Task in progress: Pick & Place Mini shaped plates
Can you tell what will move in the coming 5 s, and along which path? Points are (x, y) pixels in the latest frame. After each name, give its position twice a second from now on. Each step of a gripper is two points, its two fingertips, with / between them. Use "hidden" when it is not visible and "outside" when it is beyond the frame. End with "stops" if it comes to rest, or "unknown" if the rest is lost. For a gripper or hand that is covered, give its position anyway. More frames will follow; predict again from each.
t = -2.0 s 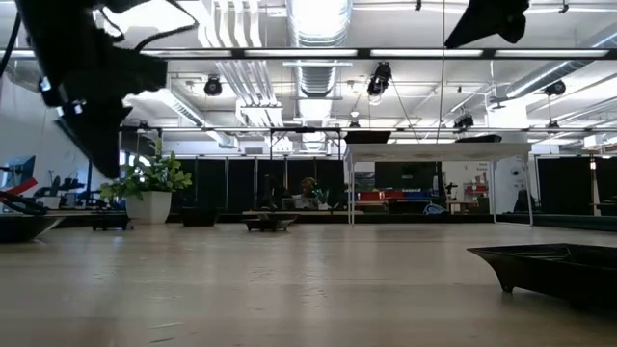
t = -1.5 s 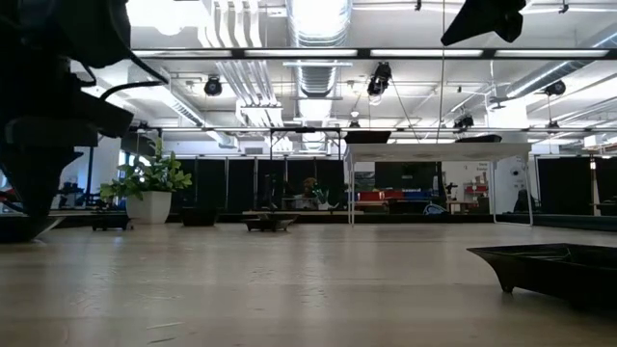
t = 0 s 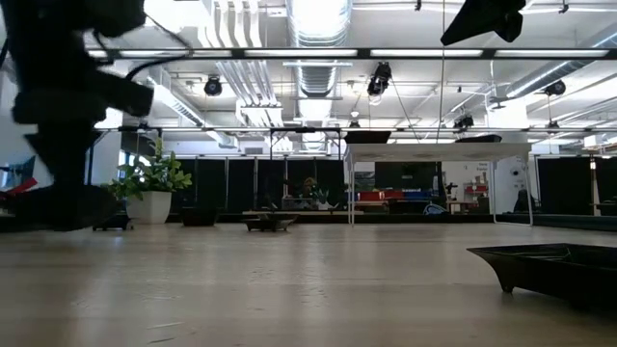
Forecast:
black oval dish: (64, 207) (200, 146) (243, 150) (285, 155) (283, 199) (278, 222) (283, 228) (290, 230) stops
robot's left gripper: (83, 196)/(83, 196) (200, 140)/(200, 140) (260, 145)/(260, 145) (273, 153)/(273, 153) (254, 200)/(254, 200) (254, 225)/(254, 225) (256, 221)/(250, 226) (267, 146)/(262, 151) (243, 79)/(241, 81) (223, 55)/(223, 57) (223, 51)/(223, 52)
robot's right gripper: (443, 43)/(443, 43) (443, 43)/(443, 43) (443, 43)/(443, 43) (443, 43)/(443, 43) (443, 43)/(443, 43) (442, 43)/(442, 43) (442, 43)/(442, 43) (434, 53)/(434, 53) (405, 80)/(405, 80) (381, 134)/(381, 134) (338, 167)/(343, 172)

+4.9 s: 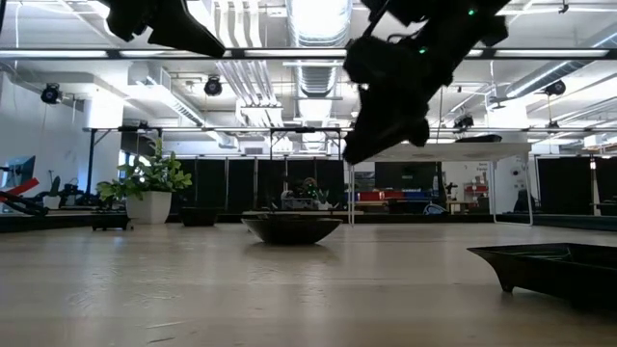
black oval dish: (291, 230) (291, 230) (291, 230) (291, 230) (291, 230) (291, 230) (292, 227) (284, 223) (290, 191) (328, 119) (394, 74)
robot's right gripper: (345, 158)/(348, 161) (329, 199)/(336, 204) (314, 205)/(320, 210) (313, 205)/(319, 210) (313, 207)/(319, 212) (316, 209)/(321, 214) (315, 214)/(320, 218) (297, 234)/(301, 236) (303, 189)/(303, 189) (337, 117)/(337, 117) (409, 67)/(409, 67)

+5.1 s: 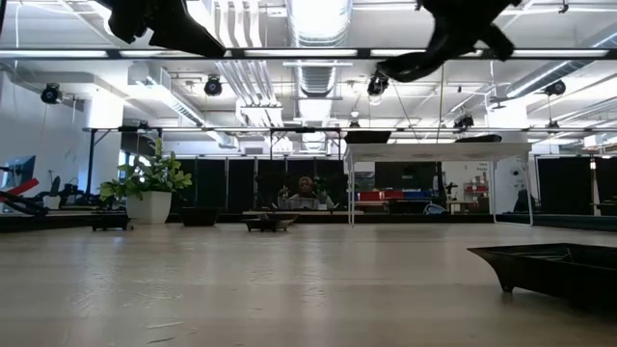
black oval dish: (408, 67) (449, 79) (481, 99) (484, 119) (480, 125) hidden hidden hidden hidden hidden hidden
robot's right gripper: (423, 67)/(423, 67) (465, 77)/(465, 77) (498, 94)/(498, 94) (503, 112)/(503, 112) (498, 117)/(498, 117) (496, 117)/(499, 117) (492, 117)/(503, 116) (482, 104)/(485, 104) (461, 103)/(463, 104) (510, 96)/(505, 99) (513, 97)/(506, 101)

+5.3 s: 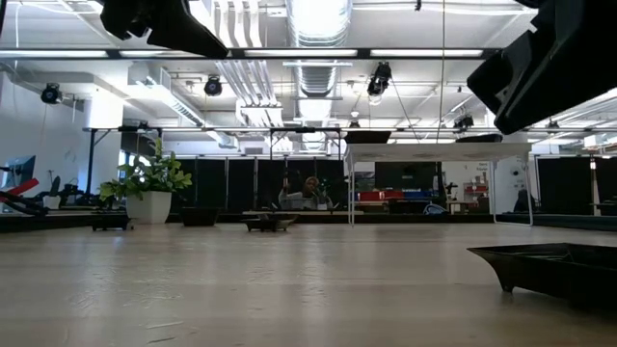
black rectangular footed plate: (567, 273) (567, 273) (567, 273) (567, 273) (567, 273) (558, 242) (536, 166) (514, 90) (474, 89) (435, 89) (437, 122)
robot's left gripper: (226, 54)/(226, 55) (229, 48)/(228, 48) (229, 46)/(227, 45) (229, 46)/(227, 46) (229, 45)/(227, 45) (229, 45)/(228, 45) (230, 44)/(228, 44) (230, 44)/(228, 44) (232, 39)/(231, 39) stops
robot's right gripper: (509, 125)/(502, 128) (497, 155)/(490, 159) (524, 158)/(514, 163) (519, 156)/(496, 166) (533, 242)/(505, 242) (546, 265)/(522, 263) (555, 262)/(554, 262) (487, 94)/(487, 94) (433, 57)/(433, 58) (442, 90)/(442, 90) (446, 124)/(446, 124)

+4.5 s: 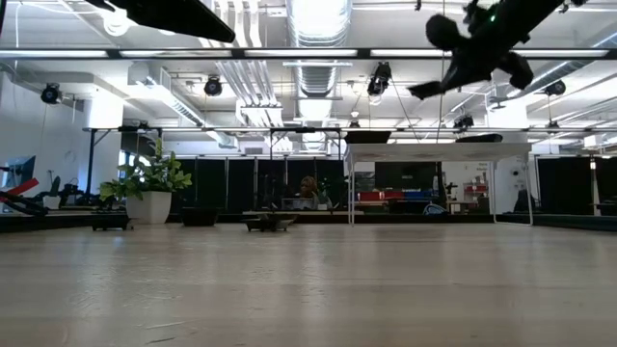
black rectangular footed plate: (435, 89) (437, 122) (429, 133) hidden hidden hidden hidden hidden hidden hidden hidden
robot's left gripper: (233, 38)/(231, 38) (233, 38)/(231, 37) (233, 38)/(231, 37) (233, 38)/(231, 37) (233, 38)/(231, 38) (232, 43)/(230, 43) (201, 73)/(198, 72) (187, 99)/(184, 99) (193, 111)/(191, 112) (193, 113)/(191, 113) (190, 120)/(190, 120)
robot's right gripper: (442, 90)/(442, 90) (446, 124)/(446, 124) (436, 132)/(437, 132) (437, 136)/(437, 136) (434, 135)/(439, 137) (435, 109)/(439, 111) (419, 87)/(419, 88) (416, 83)/(416, 83) (404, 95)/(404, 95) (355, 106)/(355, 107) (338, 88)/(338, 88)

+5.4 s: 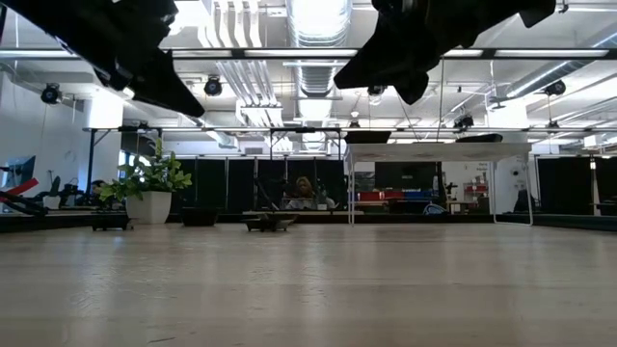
robot's left gripper: (201, 112)/(203, 111) (199, 143)/(202, 142) (216, 173)/(219, 172) (234, 187)/(237, 186) (248, 200)/(254, 199) (243, 215)/(250, 215) (246, 219)/(253, 218) (246, 219)/(253, 218) (244, 221)/(251, 220) (244, 221)/(251, 220) (249, 218)/(256, 217)

